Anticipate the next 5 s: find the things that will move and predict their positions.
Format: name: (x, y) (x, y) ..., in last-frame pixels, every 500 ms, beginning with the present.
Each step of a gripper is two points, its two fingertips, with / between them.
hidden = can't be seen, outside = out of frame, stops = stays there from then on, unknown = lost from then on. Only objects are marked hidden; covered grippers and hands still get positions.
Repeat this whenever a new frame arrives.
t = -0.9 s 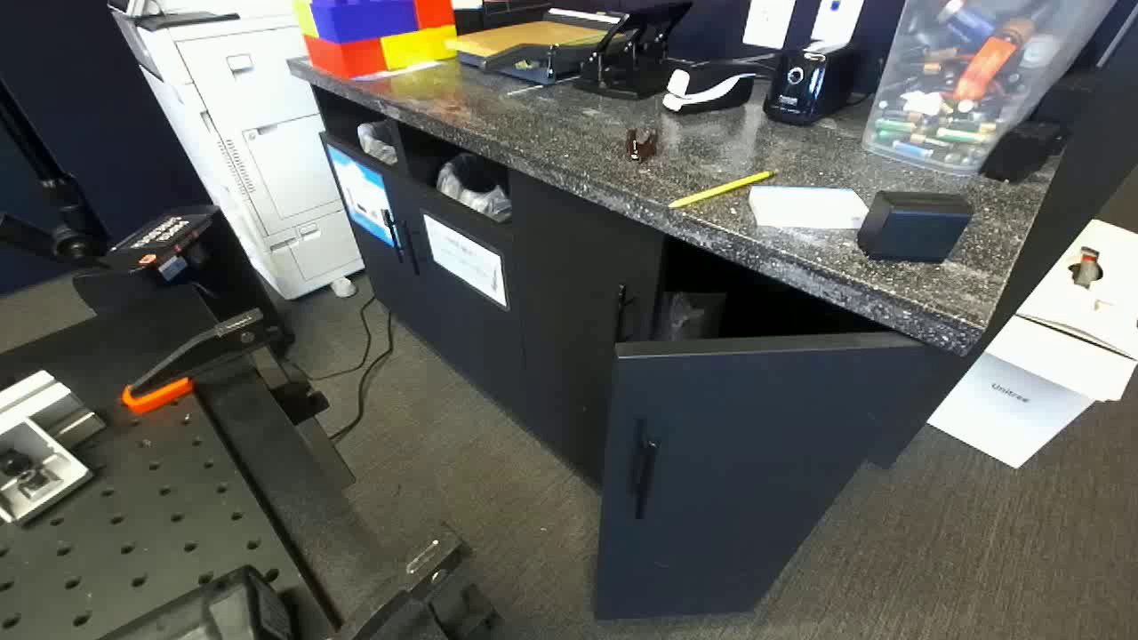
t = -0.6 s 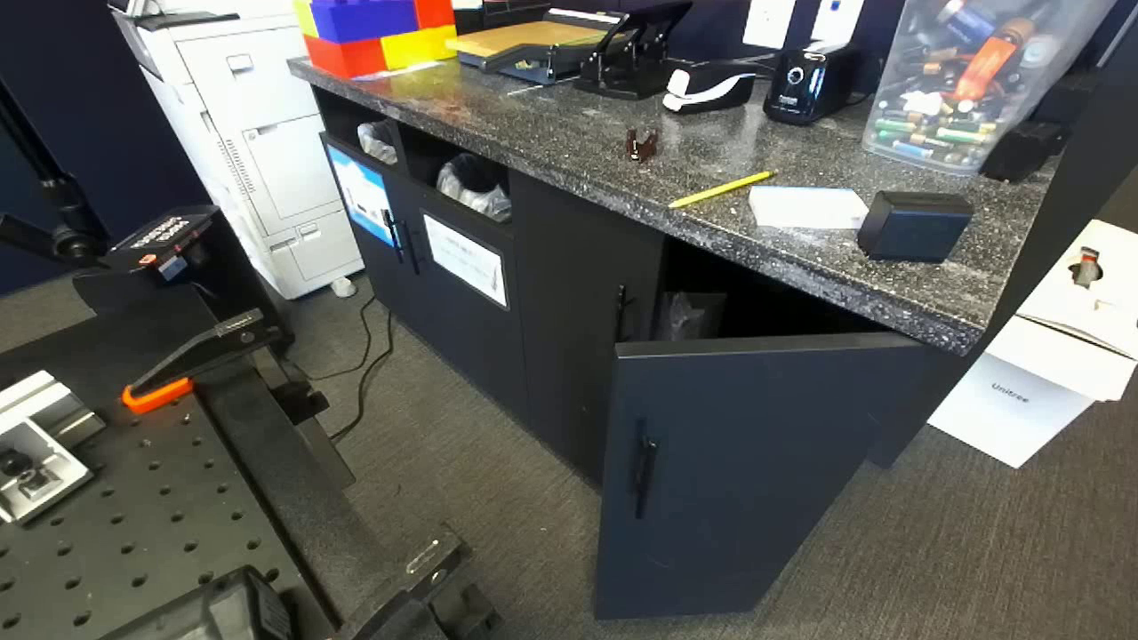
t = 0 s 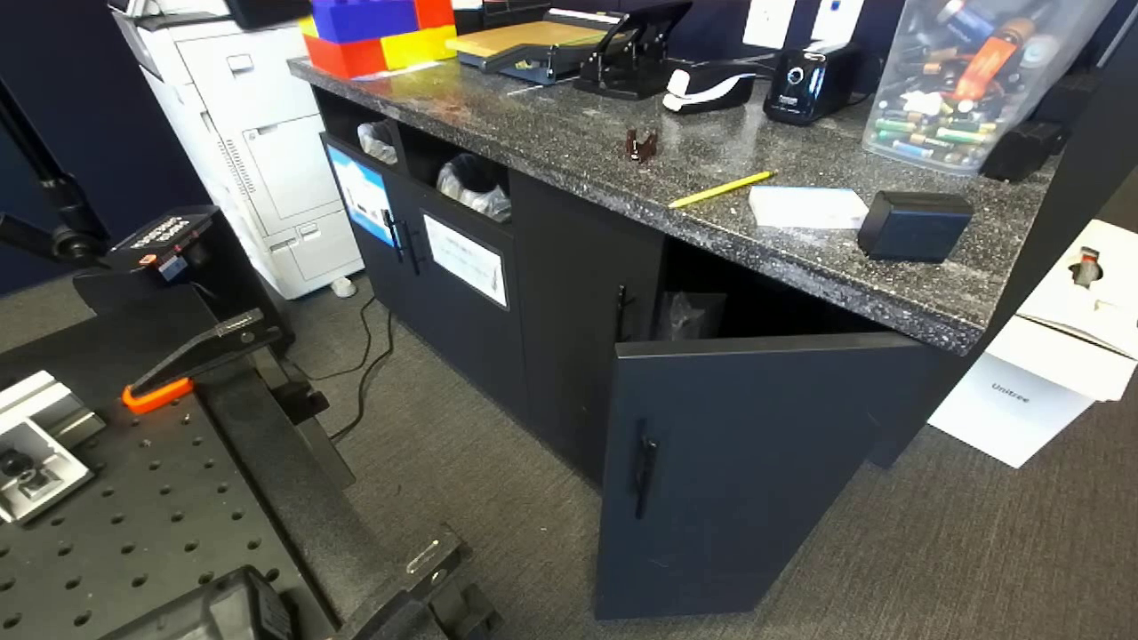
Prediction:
black cabinet door with handle: (581, 334) (581, 334) (581, 334) (581, 334) (581, 334) (581, 334) (581, 334) (581, 334) (581, 334) (573, 339) (555, 350)
black robot gripper: outside (375, 162)/(457, 224) (471, 214)/(539, 255) (526, 260)/(585, 288) (552, 282)/(598, 306) (583, 288)/(624, 308) (596, 291)/(632, 308) (604, 295)/(630, 307) (611, 298)/(626, 306) (593, 307)/(602, 312) (545, 321)/(556, 325)

